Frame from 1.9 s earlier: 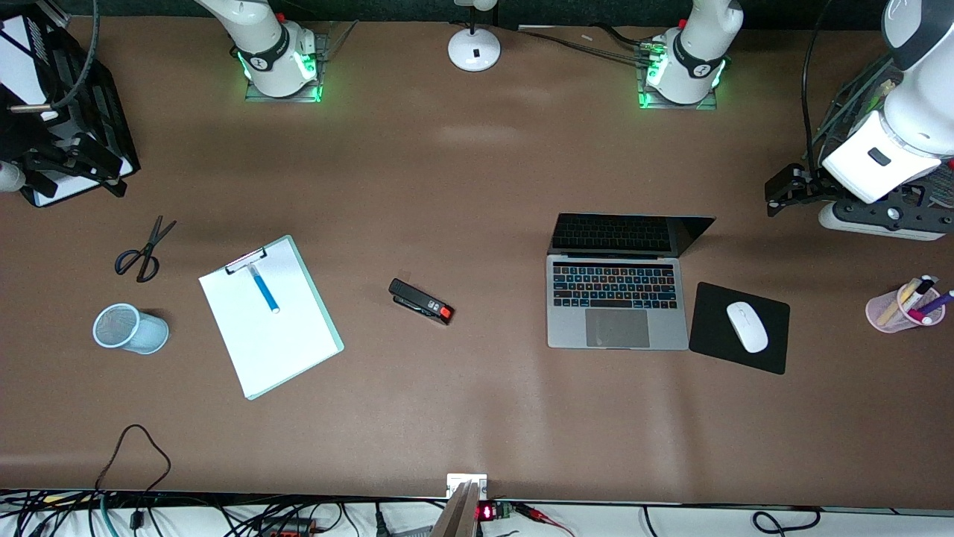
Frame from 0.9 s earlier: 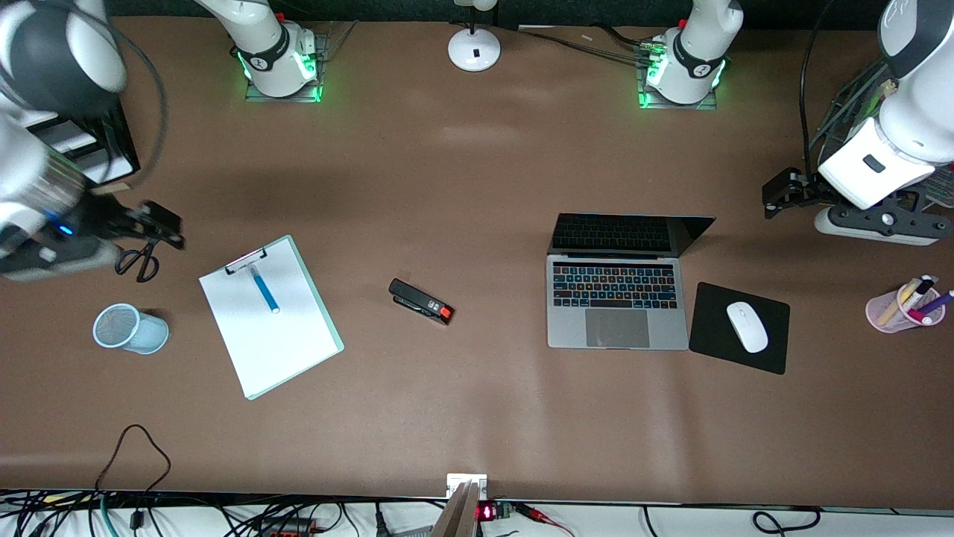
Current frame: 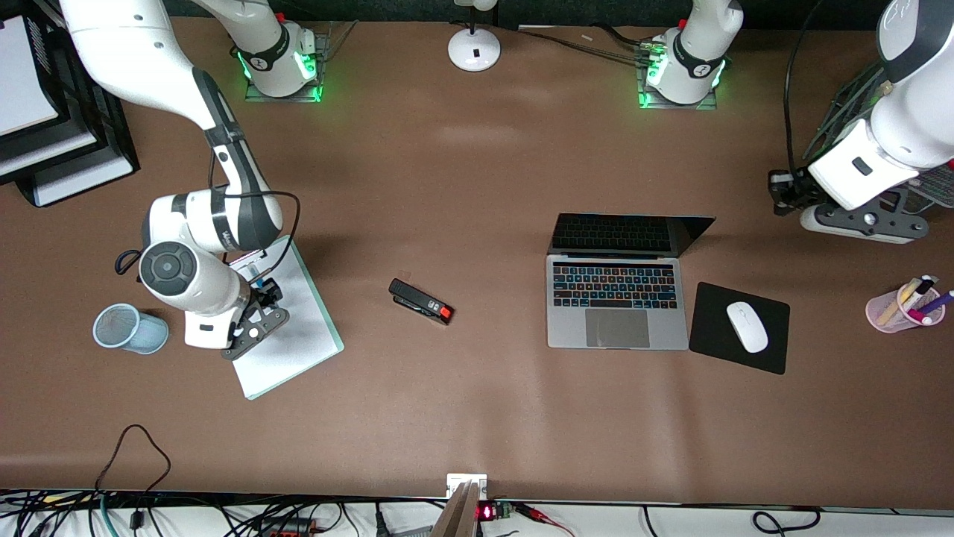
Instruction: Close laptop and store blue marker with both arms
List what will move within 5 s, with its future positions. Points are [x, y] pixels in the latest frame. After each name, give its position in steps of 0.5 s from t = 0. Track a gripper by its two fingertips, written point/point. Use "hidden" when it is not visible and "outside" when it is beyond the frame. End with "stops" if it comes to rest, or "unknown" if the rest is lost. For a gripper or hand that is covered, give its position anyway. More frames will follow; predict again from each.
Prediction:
blue marker: [264, 288] [264, 288] [264, 288] [264, 288] [264, 288] [251, 295] [200, 307] [138, 329] [99, 334] [108, 330] [115, 326]
silver laptop: [620, 282] [620, 282] [620, 282] [620, 282] [620, 282] [620, 282] [619, 292] [617, 301] stops
robot's left gripper: [776, 211]/[777, 211] [756, 188]/[756, 188] [724, 171]/[725, 171] [664, 183]/[664, 184] [629, 177]/[629, 177] [636, 202]/[637, 202] [642, 238]/[642, 238] [644, 268]/[644, 268] [632, 294]/[633, 294] [616, 311]/[616, 311] [614, 325]/[614, 325]
robot's right gripper: [246, 326]/[272, 307] [251, 322]/[272, 305] [262, 319]/[277, 307] [266, 317]/[278, 308] [270, 314]/[276, 310] [256, 326]/[263, 321] [213, 344]/[220, 338] [162, 340]/[168, 332] [101, 344]/[106, 335] [107, 334]/[112, 326] [116, 332]/[121, 321]

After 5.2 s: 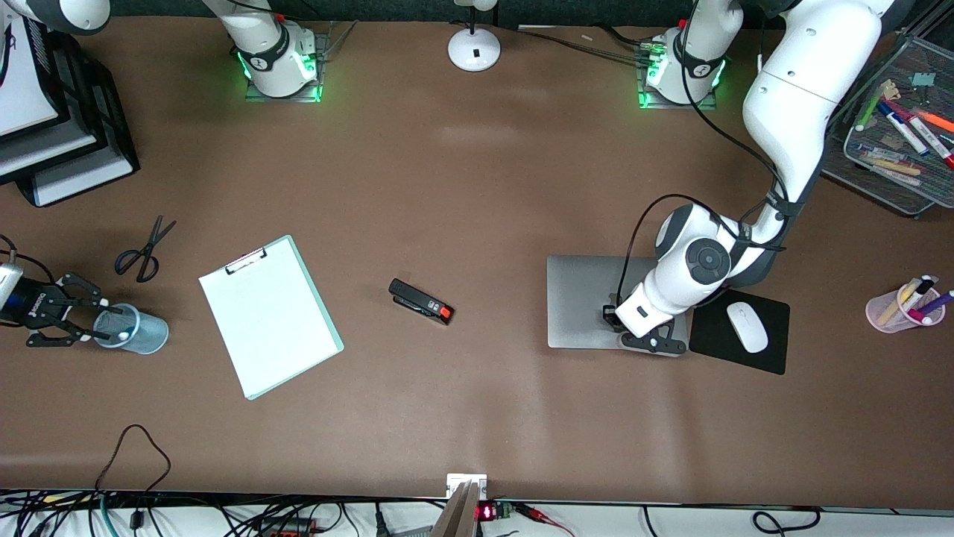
robot's left gripper: [614, 329]/[614, 329] [617, 332]/[617, 332] [643, 317]/[645, 317] [664, 283]/[696, 288] [717, 262]/[777, 268] [737, 256]/[798, 261] [782, 222]/[842, 228] [772, 197]/[832, 205] stops
robot's right gripper: [113, 336]/[124, 314] [105, 356]/[127, 314] [99, 352]/[132, 314] [101, 327]/[148, 300] [108, 283]/[161, 267] [93, 239]/[152, 227] [71, 212]/[133, 201] [52, 202]/[118, 194] [50, 203]/[116, 198] [52, 209]/[117, 205] [57, 193]/[120, 190]

